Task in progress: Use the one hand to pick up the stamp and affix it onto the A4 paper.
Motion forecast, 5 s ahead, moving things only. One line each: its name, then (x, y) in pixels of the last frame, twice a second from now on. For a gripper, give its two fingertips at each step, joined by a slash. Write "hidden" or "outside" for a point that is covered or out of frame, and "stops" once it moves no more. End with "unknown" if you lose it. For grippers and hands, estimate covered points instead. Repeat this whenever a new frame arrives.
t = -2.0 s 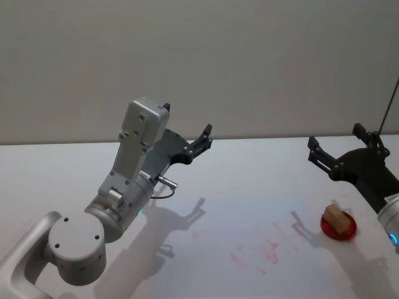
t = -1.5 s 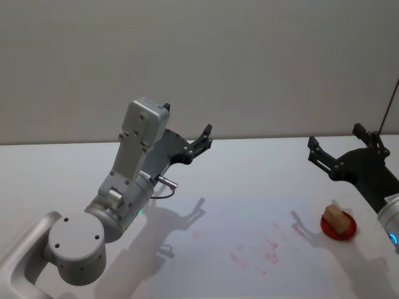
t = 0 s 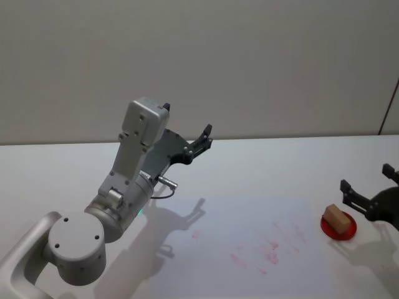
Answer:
wooden stamp: (337, 219) (337, 219) (337, 219) (337, 219) (337, 219) (337, 219) (337, 219) (337, 219) (336, 219) (331, 216) (315, 207)
robot's right gripper: (343, 187)/(383, 171) (351, 206)/(389, 189) (345, 214)/(381, 198) (335, 218)/(369, 202) (325, 220)/(359, 203) (318, 221)/(352, 203) (316, 226)/(349, 208) (319, 225)/(346, 211) (325, 221)/(336, 214) (324, 218)/(331, 214) (310, 205)/(317, 201)

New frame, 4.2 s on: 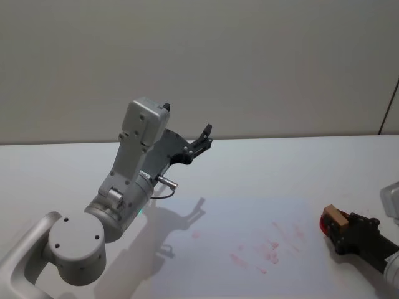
wooden stamp: (335, 219) (329, 214) (306, 202) (264, 216) (242, 229) (237, 236) (232, 243) (229, 245) (228, 241) (230, 233) (244, 209)
robot's right gripper: (326, 220)/(333, 216) (320, 215)/(328, 211) (296, 204)/(304, 199) (253, 219)/(260, 213) (231, 231)/(238, 225) (221, 242)/(228, 236) (220, 248)/(227, 242) (222, 250)/(228, 243) (222, 249)/(229, 243) (216, 233)/(223, 227) (217, 206)/(224, 200)

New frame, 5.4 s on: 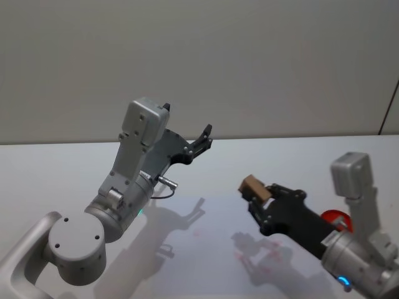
wooden stamp: (254, 190) (310, 188) (356, 195) (365, 200) (365, 204) (362, 208) (352, 213) (345, 216) (341, 217) stops
robot's right gripper: (244, 193)/(252, 188) (302, 189)/(310, 184) (349, 196)/(357, 192) (365, 202)/(374, 198) (363, 206)/(372, 202) (353, 209)/(362, 205) (342, 213)/(350, 209) (336, 216)/(344, 212) (332, 218)/(339, 214) (323, 219)/(342, 209) (314, 208)/(349, 191)

